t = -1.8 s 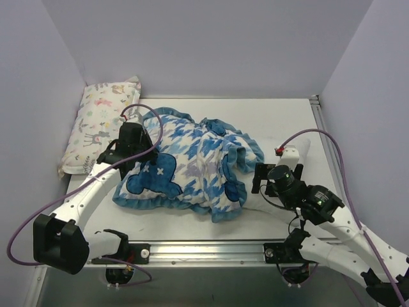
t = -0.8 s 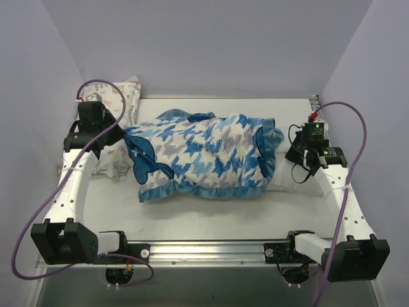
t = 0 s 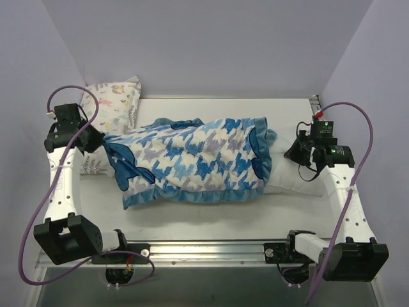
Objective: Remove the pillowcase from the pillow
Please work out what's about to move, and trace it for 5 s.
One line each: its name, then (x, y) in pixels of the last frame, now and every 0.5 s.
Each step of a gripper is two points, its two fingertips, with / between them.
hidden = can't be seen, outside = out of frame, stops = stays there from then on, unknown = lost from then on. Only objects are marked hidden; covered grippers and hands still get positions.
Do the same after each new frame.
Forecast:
blue houndstooth pillowcase: (192, 161) (206, 167) (205, 162) (198, 156) (177, 161) (179, 164) (181, 166) (181, 166) (181, 166) (178, 165) (164, 163)
plain white pillow: (242, 159) (247, 160) (247, 159) (247, 160) (240, 167) (237, 172) (235, 176) stops
robot's left gripper: (102, 141)/(102, 141) (127, 135)/(145, 128) (168, 179)/(184, 179) (140, 150)/(140, 150) (117, 154)/(117, 154) (137, 156)/(137, 156) (146, 154)/(162, 152) (158, 148)/(174, 149) (179, 150)/(196, 156) (223, 144)/(239, 152) (159, 113)/(159, 113)
robot's right gripper: (287, 155)/(289, 156) (299, 155)/(301, 156) (296, 155)/(298, 156) (293, 154)/(296, 155) (287, 154)/(289, 155) (256, 155)/(280, 156) (243, 172)/(264, 171) (203, 126)/(207, 126) (200, 128)/(222, 125) (264, 139)/(291, 143) (253, 150)/(279, 151)

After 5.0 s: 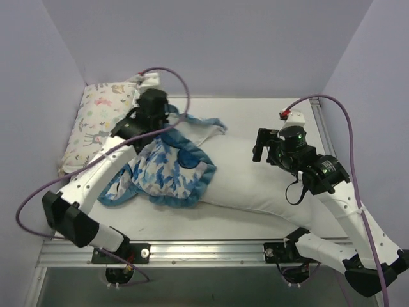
blue houndstooth pillowcase: (164, 163) (157, 168) (161, 159) (166, 150) (166, 145) (172, 141) (173, 141) (172, 137) (159, 141) (158, 149) (169, 155)
plain white pillow: (235, 176) (230, 173) (231, 169) (233, 165) (234, 162) (238, 165) (240, 164) (242, 156) (250, 156) (258, 160) (268, 160)
robot's left gripper: (159, 113)/(159, 113) (151, 145)/(151, 145) (154, 149)/(174, 147) (164, 170)/(168, 170) (140, 159)/(140, 159) (151, 160)/(151, 160) (151, 159)/(151, 159) (152, 156)/(152, 156) (150, 135)/(150, 135) (149, 138)/(149, 138) (145, 150)/(145, 150)
robot's right gripper: (253, 150)/(279, 151) (219, 169)/(241, 161) (231, 158)/(233, 158) (233, 155)/(235, 155) (245, 148)/(247, 148) (244, 154)/(254, 153) (203, 188)/(219, 167) (217, 173)/(218, 171) (240, 146)/(243, 145) (252, 148)/(255, 147) (274, 140)/(277, 139)

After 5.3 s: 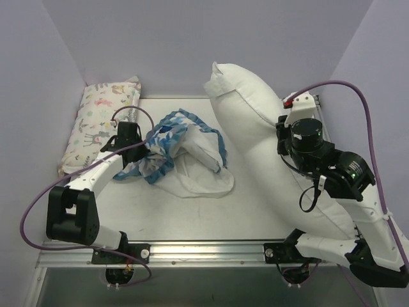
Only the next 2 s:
plain white pillow: (280, 153) (282, 149) (269, 164) (265, 171) (261, 170)
robot's left gripper: (147, 153)/(147, 153) (158, 172)/(158, 172) (158, 174)/(171, 171) (155, 155)/(170, 154) (152, 159)/(167, 159)
robot's right gripper: (278, 131)/(282, 130) (268, 130)/(271, 130) (238, 140)/(244, 140) (232, 132)/(257, 132) (251, 161)/(275, 161)

